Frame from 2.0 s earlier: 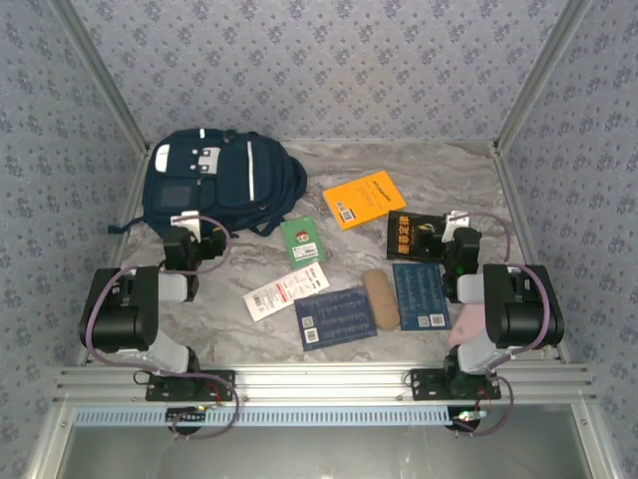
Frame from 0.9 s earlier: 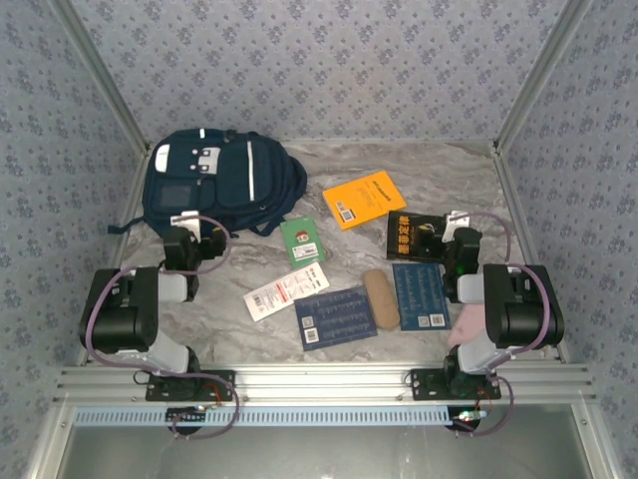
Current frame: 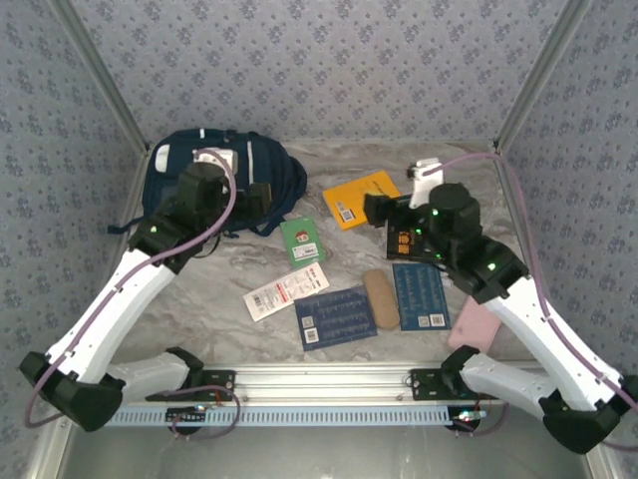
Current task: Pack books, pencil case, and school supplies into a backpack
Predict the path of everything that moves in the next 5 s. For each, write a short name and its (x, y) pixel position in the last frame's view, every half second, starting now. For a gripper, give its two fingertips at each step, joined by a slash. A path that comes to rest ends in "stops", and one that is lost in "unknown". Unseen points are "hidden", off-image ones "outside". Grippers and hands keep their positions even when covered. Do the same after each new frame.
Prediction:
robot's left gripper: (204, 182)/(246, 192) (223, 188)/(252, 190) (238, 179)/(260, 182) (234, 196)/(253, 199) (239, 183)/(259, 186) (259, 182)/(263, 183) (235, 182)/(249, 182) (242, 174)/(256, 173) (252, 177)/(257, 176) (254, 180)/(255, 180) (246, 163)/(246, 163)
robot's right gripper: (374, 192)/(415, 184) (379, 239)/(408, 242) (374, 250)/(396, 254) (360, 259)/(382, 260) (353, 265)/(374, 265) (350, 269)/(369, 268) (346, 268)/(366, 268) (344, 273)/(363, 272) (341, 277)/(360, 276) (338, 273)/(355, 272) (339, 266)/(356, 265)

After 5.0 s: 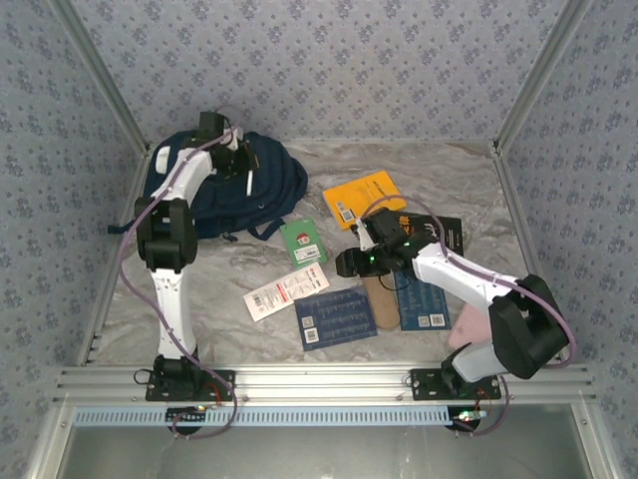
navy blue backpack: (223, 185) (242, 181) (272, 217) (277, 222) (275, 223) (273, 224) (277, 223) (288, 207) (287, 205) stops
robot's left gripper: (248, 166)/(248, 166) (239, 145)/(239, 145) (275, 182)/(275, 182) (288, 195)/(288, 195) (291, 195)/(291, 195) (285, 196)/(292, 197) (235, 214)/(249, 217) (243, 271)/(258, 273) (246, 264)/(260, 264) stops
robot's right gripper: (339, 268)/(356, 266) (338, 238)/(357, 238) (333, 218)/(352, 221) (330, 203)/(347, 208) (314, 206)/(327, 211) (316, 210)/(316, 210) (322, 209)/(323, 209) (317, 183)/(317, 183) (313, 180)/(313, 180) (313, 179)/(313, 179) (308, 179)/(308, 179)

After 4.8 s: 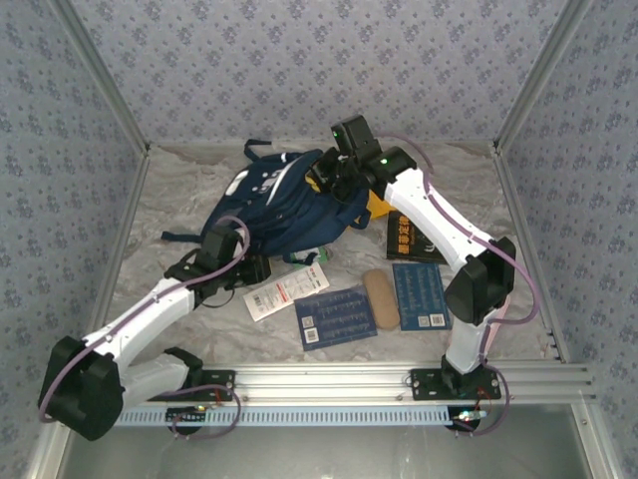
robot's left gripper: (245, 266)/(258, 267) (246, 258)/(251, 258) (240, 253)/(243, 253) (259, 255)/(259, 255) (263, 248)/(271, 250) (247, 264)/(263, 269) (255, 264)/(270, 268) (257, 259)/(272, 265) (261, 256)/(271, 260) (261, 254)/(264, 255) (263, 254)/(263, 254)
robot's right gripper: (311, 179)/(311, 179) (305, 176)/(305, 176) (307, 176)/(307, 176) (307, 181)/(307, 181) (312, 197)/(312, 197) (321, 193)/(321, 193) (324, 196)/(324, 196) (320, 191)/(320, 191) (319, 188)/(319, 188) (318, 189)/(318, 189) (318, 195)/(318, 195)

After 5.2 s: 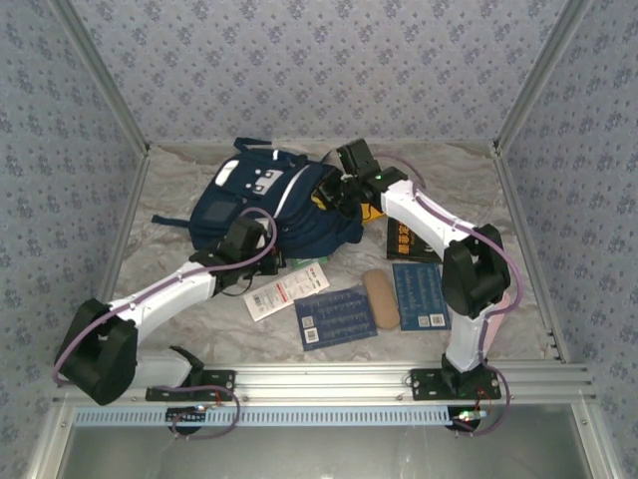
robot's left gripper: (268, 255)/(268, 255) (285, 250)/(286, 250) (295, 251)/(295, 251) (297, 252)/(297, 252) (300, 251)/(300, 251) (300, 250)/(300, 250) (300, 249)/(300, 249) (276, 244)/(289, 240) (252, 270)/(269, 257) (257, 269)/(272, 256) (261, 255)/(261, 255)
robot's right gripper: (316, 198)/(316, 198) (310, 207)/(310, 207) (322, 202)/(337, 211) (322, 259)/(327, 254) (313, 275)/(318, 266) (313, 259)/(317, 252) (311, 250)/(311, 250) (315, 248)/(315, 248) (319, 250)/(319, 250) (311, 260)/(311, 260) (323, 253)/(323, 253)

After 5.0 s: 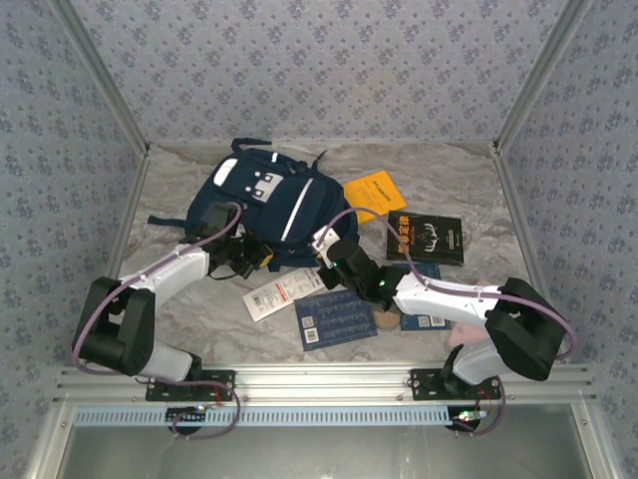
navy blue backpack: (270, 209) (270, 210) (270, 214) (269, 219) (259, 232) (256, 235) (256, 236) (256, 236) (255, 233) (253, 231) (252, 220)
robot's left gripper: (261, 255)/(261, 255) (250, 254)/(250, 254) (247, 239)/(247, 239) (225, 224)/(229, 224) (193, 256)/(212, 247) (216, 302)/(232, 288) (223, 299)/(235, 289) (228, 298)/(228, 298) (219, 291)/(219, 291) (207, 275)/(207, 275) (207, 258)/(207, 258)
robot's right gripper: (323, 253)/(323, 253) (339, 241)/(339, 241) (353, 218)/(353, 218) (330, 238)/(330, 238) (277, 282)/(277, 282) (267, 293)/(267, 293) (265, 296)/(265, 296) (272, 296)/(272, 296) (286, 284)/(286, 284) (308, 263)/(308, 263) (328, 231)/(329, 231)

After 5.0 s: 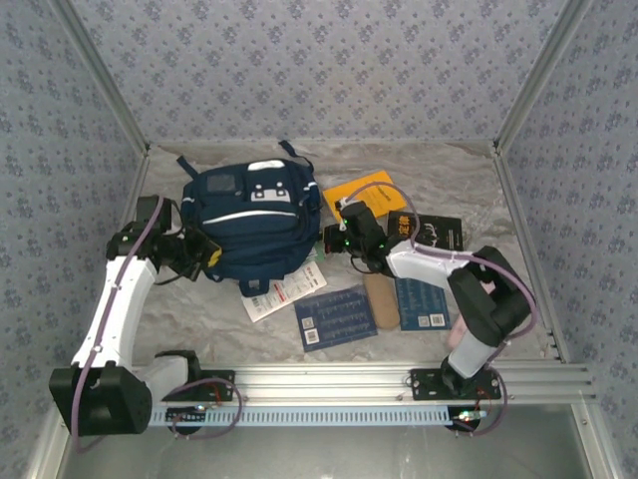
navy blue backpack: (252, 220) (251, 215) (249, 213) (242, 211) (221, 211) (226, 215) (237, 224) (235, 216) (246, 233) stops
small green notebook: (301, 243) (301, 243) (301, 243) (301, 243) (301, 243) (302, 244) (311, 248) stops
robot's left gripper: (207, 258)/(207, 258) (211, 252)/(211, 252) (210, 249)/(210, 249) (209, 245)/(209, 245) (201, 253)/(201, 253) (222, 269)/(225, 267) (238, 275)/(244, 272) (223, 235)/(225, 234) (270, 264)/(290, 265) (260, 248)/(283, 256) (250, 246)/(272, 252)
robot's right gripper: (329, 231)/(329, 231) (323, 207)/(323, 207) (326, 204)/(336, 206) (310, 221)/(315, 221) (286, 199)/(298, 200) (341, 200)/(368, 201) (337, 249)/(360, 249) (340, 258)/(361, 260) (353, 264)/(374, 269) (368, 290)/(400, 290) (369, 305)/(393, 300)

